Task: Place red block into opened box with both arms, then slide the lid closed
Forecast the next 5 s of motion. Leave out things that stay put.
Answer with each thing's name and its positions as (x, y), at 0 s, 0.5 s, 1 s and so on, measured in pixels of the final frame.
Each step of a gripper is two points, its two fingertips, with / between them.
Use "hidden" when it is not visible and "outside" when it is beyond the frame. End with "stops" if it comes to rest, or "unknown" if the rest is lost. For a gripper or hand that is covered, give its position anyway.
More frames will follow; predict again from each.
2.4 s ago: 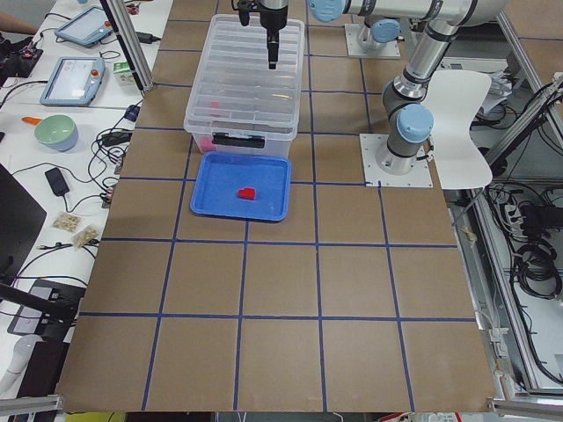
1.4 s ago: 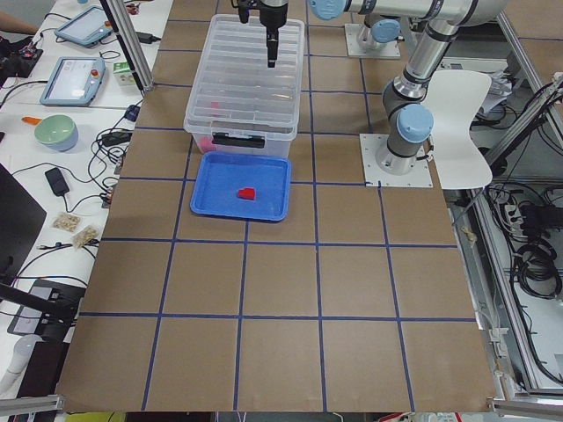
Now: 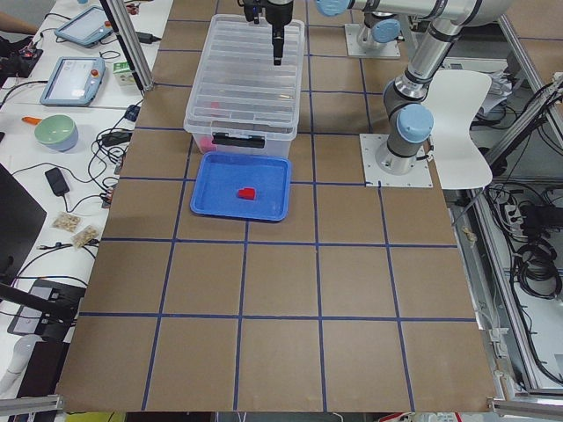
clear plastic box lid: (248, 72) (249, 70) (249, 67) (249, 63) (250, 59) (251, 55) (252, 51) (252, 47) (253, 44) stops
robot's right gripper: (258, 26)/(261, 15) (258, 26)/(261, 15) (258, 23)/(261, 12) (258, 20)/(261, 8) (258, 16)/(262, 4) (260, 13)/(262, 1) (261, 11)/outside (261, 6)/outside (262, 3)/outside (263, 0)/outside outside

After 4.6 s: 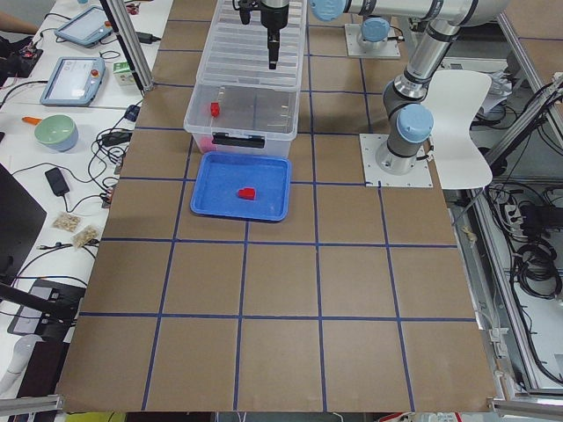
red block: (247, 193) (247, 193) (247, 193) (247, 193) (247, 193) (247, 193) (247, 193) (247, 193) (246, 193) (244, 177) (242, 136)
robot's left gripper: (272, 70)/(272, 52) (272, 70)/(272, 52) (267, 87)/(269, 68) (258, 137)/(260, 115) (249, 181)/(251, 158) (248, 196)/(250, 174) (245, 199)/(247, 178) (251, 202)/(252, 181) (249, 201)/(249, 189) (247, 195)/(248, 187) (237, 145)/(238, 137)

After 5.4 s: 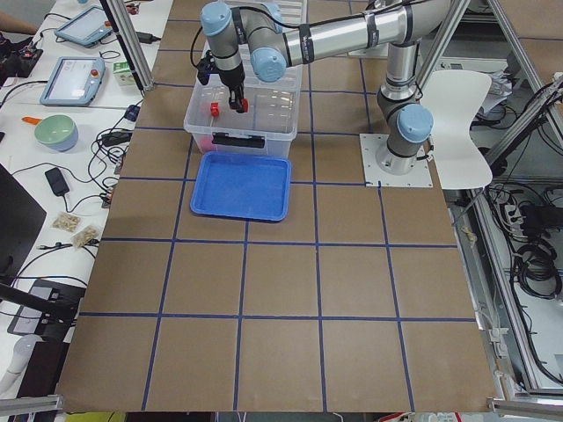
red block: (240, 105) (247, 116) (254, 126) hidden hidden hidden hidden hidden hidden hidden hidden
robot's left gripper: (242, 113)/(243, 106) (251, 120)/(252, 113) (257, 132)/(258, 126) (264, 138)/(265, 131) (266, 142)/(266, 135) (261, 139)/(262, 124) (257, 109)/(259, 91) (259, 73)/(260, 57) (259, 66)/(260, 49) stops

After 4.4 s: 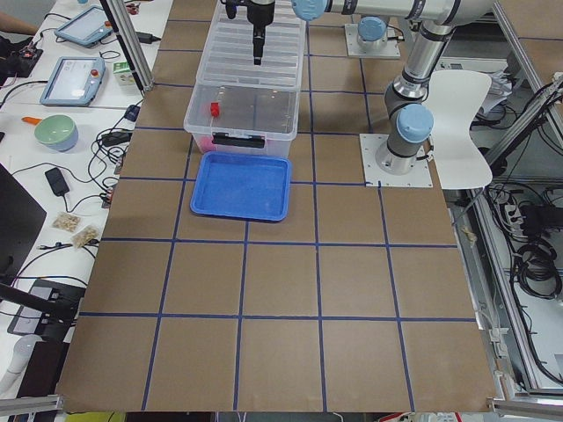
clear plastic box lid: (253, 40) (253, 42) (253, 44) (252, 51) (251, 60) (250, 67) (249, 73) stops
robot's right gripper: outside outside outside (262, 6)/outside (261, 14)/(261, 2) (262, 19)/(261, 7) (263, 23)/(262, 11) (262, 22)/(261, 10) (261, 21)/(260, 9) (260, 19)/(259, 7) (263, 1)/outside

